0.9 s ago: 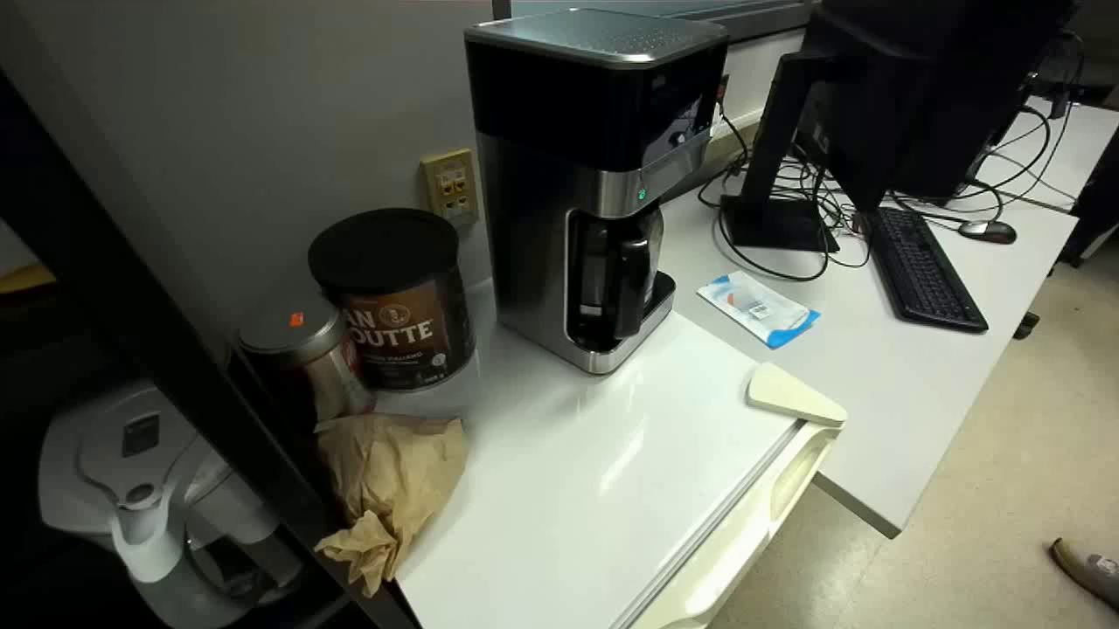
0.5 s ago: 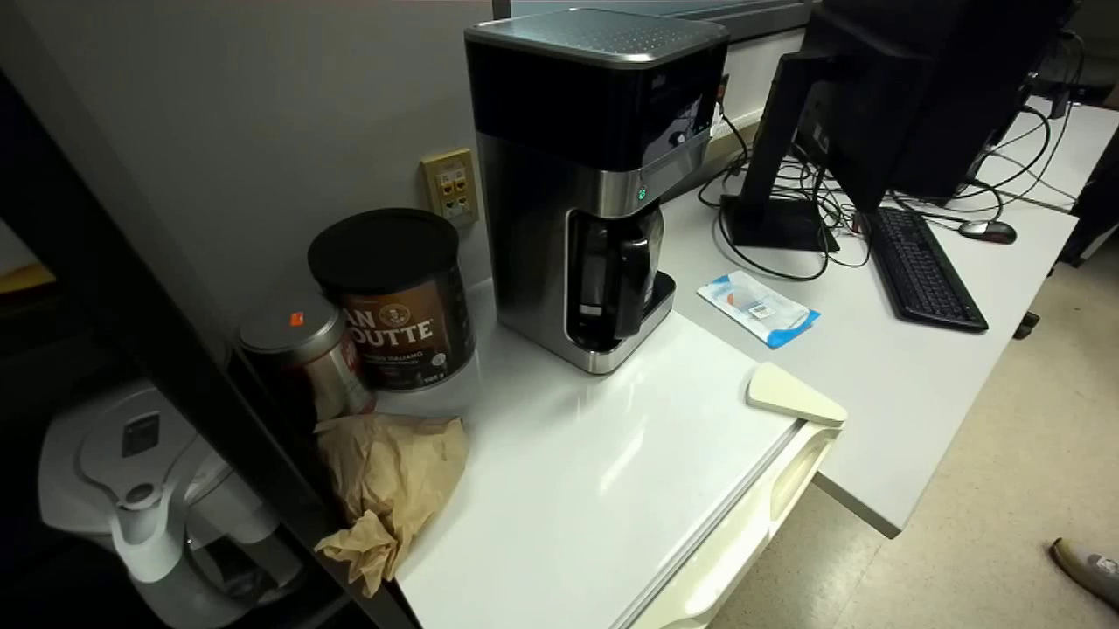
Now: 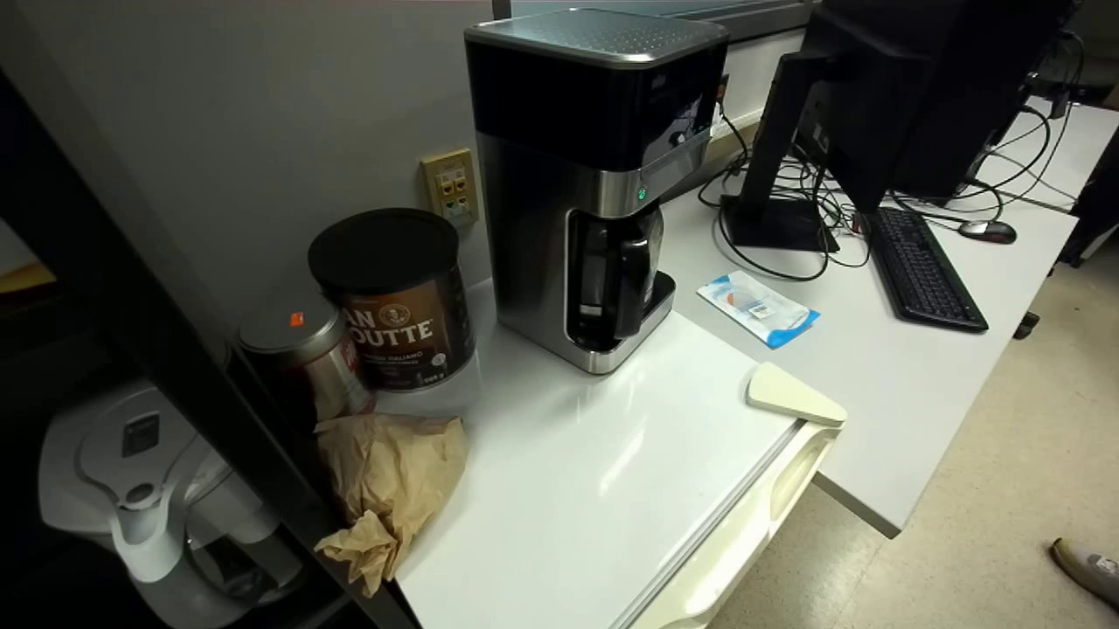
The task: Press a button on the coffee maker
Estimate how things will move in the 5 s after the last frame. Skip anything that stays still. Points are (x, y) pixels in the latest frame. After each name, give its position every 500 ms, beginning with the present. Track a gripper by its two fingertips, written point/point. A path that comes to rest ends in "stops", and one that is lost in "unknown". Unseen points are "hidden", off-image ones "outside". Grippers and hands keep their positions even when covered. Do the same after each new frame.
gripper: outside outside outside (1010, 91)/(1008, 121) (884, 126)/(884, 127) (802, 136)/(802, 137) (747, 139)/(747, 140) (715, 139)/(715, 140) (703, 142)/(703, 143) (705, 149)/(705, 149) (705, 155)/(705, 156)

